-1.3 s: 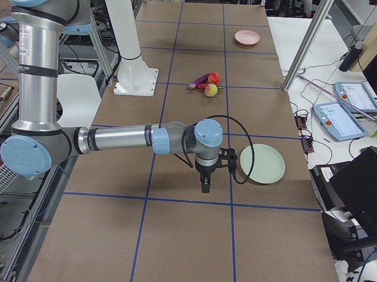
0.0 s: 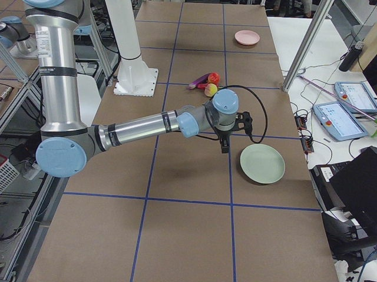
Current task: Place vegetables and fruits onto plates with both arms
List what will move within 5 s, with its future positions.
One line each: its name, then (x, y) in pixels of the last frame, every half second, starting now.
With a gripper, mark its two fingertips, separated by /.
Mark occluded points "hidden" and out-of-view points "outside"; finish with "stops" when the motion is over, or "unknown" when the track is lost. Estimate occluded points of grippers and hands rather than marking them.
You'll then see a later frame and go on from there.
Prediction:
yellow-pink peach: (211, 90) (211, 90) (211, 90) (211, 90) (211, 90) (211, 90) (216, 88) (221, 85) (232, 99) (246, 124) (260, 148)
robot's right gripper: (221, 132)/(224, 150) (230, 95)/(233, 110) (224, 81)/(227, 93) (215, 80)/(217, 89) (210, 83)/(212, 91) (209, 83)/(212, 92) (209, 84)/(212, 92) (215, 80)/(217, 87) (237, 85)/(240, 92) (256, 109)/(261, 118) (260, 141)/(266, 151)

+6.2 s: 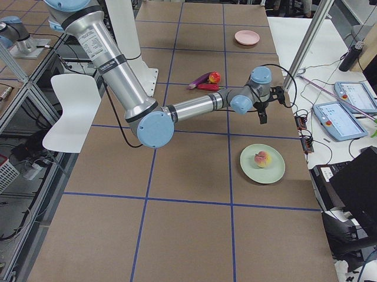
red-yellow pomegranate: (214, 78) (214, 78) (214, 78) (214, 78) (214, 78) (221, 79) (233, 80) (245, 82) (254, 114) (260, 139) (256, 145)
robot's right gripper: (258, 109)/(262, 123) (240, 82)/(242, 92) (224, 70)/(225, 79) (217, 71)/(218, 79) (215, 72)/(216, 80) (215, 72)/(216, 79) (224, 66)/(225, 73) (245, 76)/(248, 83) (259, 109)/(265, 118) (258, 138)/(266, 147) (257, 148)/(265, 158)

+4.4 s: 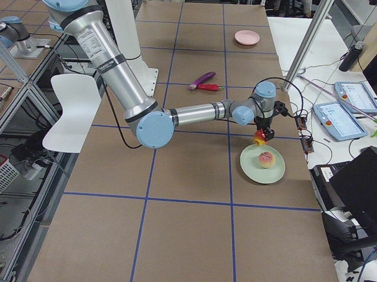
red-yellow pomegranate: (261, 137) (257, 144) (253, 150) (249, 156) stops
robot's left gripper: outside outside outside outside outside/(228, 3) (232, 9)/(231, 15) (229, 20)/(227, 25) (218, 45)/(219, 51) (211, 61)/(217, 67) (207, 72)/(214, 78) (207, 76)/(210, 80)
robot's right gripper: (259, 131)/(266, 140) (257, 148)/(265, 157) (258, 143)/(267, 155) (263, 137)/(271, 152) (253, 143)/(259, 161) (229, 155)/(233, 173) (224, 154)/(228, 173) stops

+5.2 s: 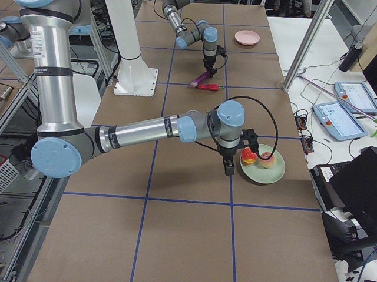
purple eggplant: (201, 78) (215, 59) (229, 39) (240, 27) (243, 31) (246, 34) stops
robot's left gripper: (208, 74)/(211, 77) (221, 54)/(223, 58) (240, 34)/(239, 37) (252, 30)/(249, 33) (254, 33)/(251, 37) (257, 32)/(252, 39) (256, 32)/(253, 39) (243, 48)/(245, 55) (224, 72)/(224, 80) (213, 83)/(212, 91) (212, 86)/(212, 92)

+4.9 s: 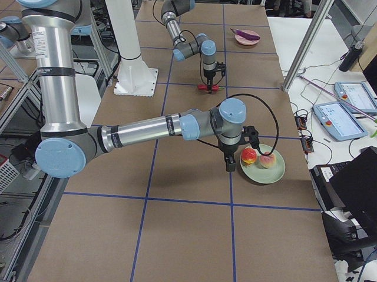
red chili pepper: (209, 88) (224, 72) (239, 57) (250, 43) (251, 32) stops
robot's left gripper: (211, 86)/(210, 93) (218, 82)/(218, 86) (237, 65)/(237, 69) (254, 41)/(252, 45) (255, 29)/(253, 33) (255, 25)/(250, 33) (256, 25)/(250, 33) (253, 13)/(249, 19) (235, 0)/(233, 4) outside/(216, 1) outside

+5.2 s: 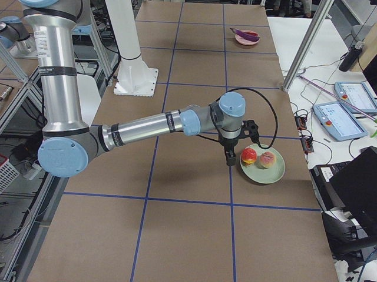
robot's right gripper: (225, 146)/(229, 164) (225, 145)/(229, 163) (225, 144)/(229, 162) (223, 146)/(228, 164) (219, 152)/(222, 170) (212, 159)/(214, 177) (210, 160)/(212, 179) stops

